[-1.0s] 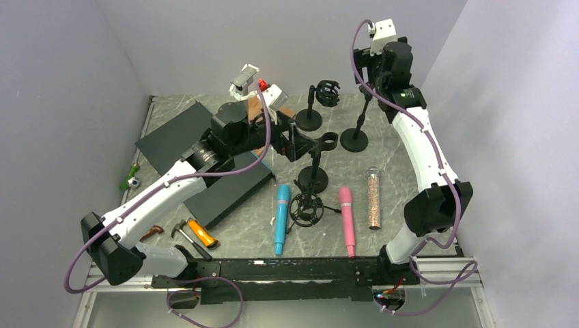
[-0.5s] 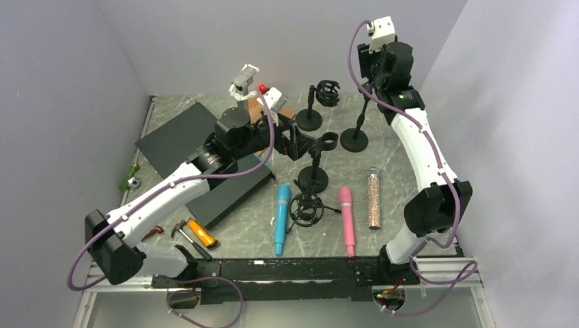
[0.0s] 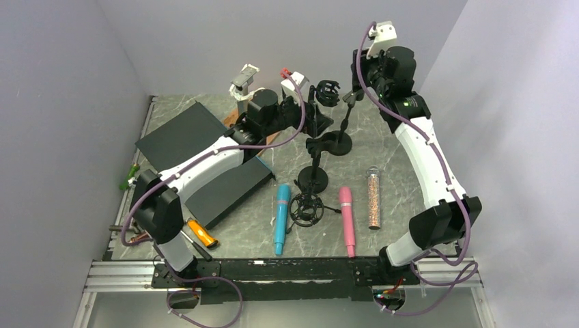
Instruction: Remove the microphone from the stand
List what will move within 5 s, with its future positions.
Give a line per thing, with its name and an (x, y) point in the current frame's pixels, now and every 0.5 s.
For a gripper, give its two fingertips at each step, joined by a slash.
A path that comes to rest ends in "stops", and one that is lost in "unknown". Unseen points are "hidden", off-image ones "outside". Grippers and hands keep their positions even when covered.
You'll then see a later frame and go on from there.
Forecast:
black microphone: hidden hidden hidden hidden hidden (375, 118) (377, 120) (380, 123) stops
robot's left gripper: (313, 108)/(333, 120) (323, 96)/(343, 110) (330, 96)/(350, 111) (341, 98)/(345, 101) (338, 100)/(345, 104) (324, 99)/(338, 107) (322, 88)/(334, 93) (328, 78)/(337, 81) (330, 82)/(339, 85) (331, 89)/(340, 91) (324, 103)/(334, 106)
robot's right gripper: (352, 65)/(368, 62) (347, 67)/(363, 64) (346, 68)/(362, 65) (348, 68)/(364, 65) (373, 41)/(391, 40) (369, 93)/(385, 93) (379, 105)/(395, 107) stops

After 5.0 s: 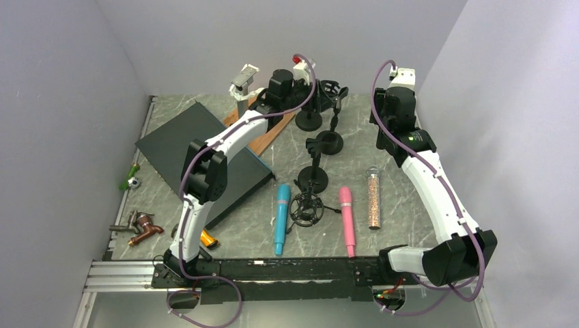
black microphone: (383, 126) (385, 130) (385, 134) (385, 136) (385, 133) (386, 134) (392, 145) (398, 170) (391, 186) (386, 188) (381, 188)
glittery copper microphone: (374, 198) (374, 198) (374, 198) (374, 198) (374, 198) (374, 198) (374, 198) (374, 198) (373, 197) (362, 197) (357, 197)
robot's left gripper: (325, 102)/(334, 105) (319, 123)/(329, 126) (323, 99)/(334, 103) (334, 90)/(343, 94) (330, 102)/(341, 106) (312, 82)/(327, 90) (302, 100)/(322, 112) (292, 99)/(314, 114) (242, 125)/(266, 143) (214, 147)/(240, 163) (209, 148)/(235, 164)
robot's right gripper: (380, 108)/(396, 110) (381, 113)/(397, 115) (380, 119)/(396, 121) (380, 118)/(396, 120) (381, 115)/(397, 117) (382, 116)/(398, 118) (391, 127)/(407, 129) (391, 153)/(405, 153) (385, 168)/(398, 168) (377, 161)/(401, 163) (360, 138)/(390, 141)

